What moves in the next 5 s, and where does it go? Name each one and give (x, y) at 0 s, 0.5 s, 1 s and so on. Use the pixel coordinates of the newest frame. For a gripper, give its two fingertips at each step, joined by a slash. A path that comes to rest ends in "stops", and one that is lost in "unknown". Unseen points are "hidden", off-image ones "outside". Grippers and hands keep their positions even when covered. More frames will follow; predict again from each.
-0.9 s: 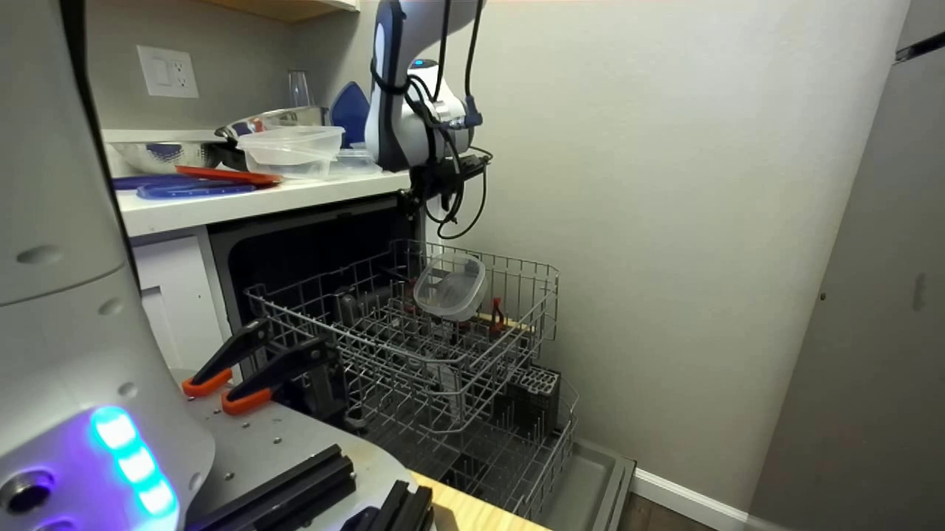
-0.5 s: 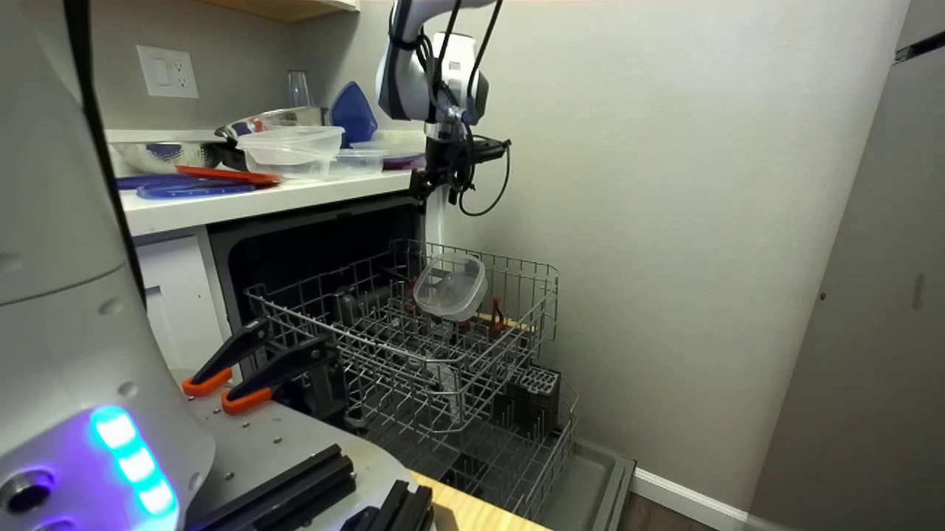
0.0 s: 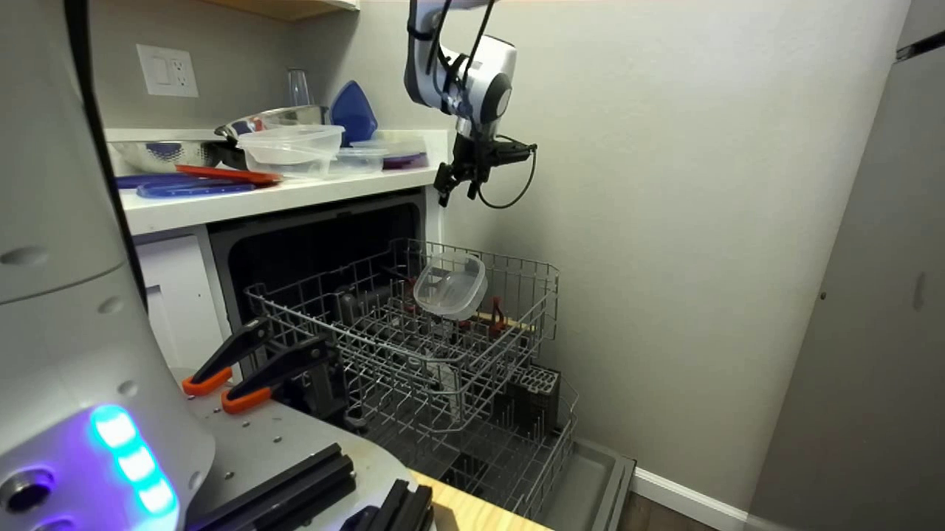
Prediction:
gripper: (470, 199)/(444, 206) (468, 213)/(443, 216) (467, 232)/(444, 235) (465, 247)/(442, 251) (452, 253)/(430, 257) (460, 258)/(438, 263) (460, 254)/(438, 258) (471, 231)/(450, 236) (477, 240)/(456, 245) (476, 248)/(454, 253) (473, 258)/(451, 263)

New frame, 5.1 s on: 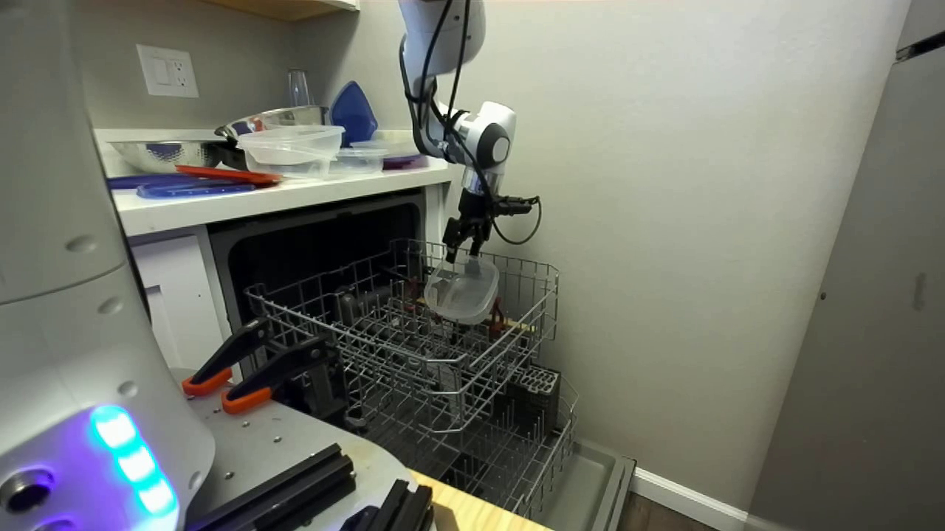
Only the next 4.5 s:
clear plastic container: (462, 289) (458, 287) (453, 286) (447, 287) (436, 291) (429, 298) (403, 338) stops
gripper: (473, 259)/(451, 263) (470, 257)/(448, 261) (457, 251)/(434, 251) (435, 261)/(409, 257) (406, 273)/(378, 265) (397, 275)/(369, 265) (354, 272)/(335, 250) (370, 253)/(353, 231) (398, 229)/(379, 212) (418, 218)/(399, 211)

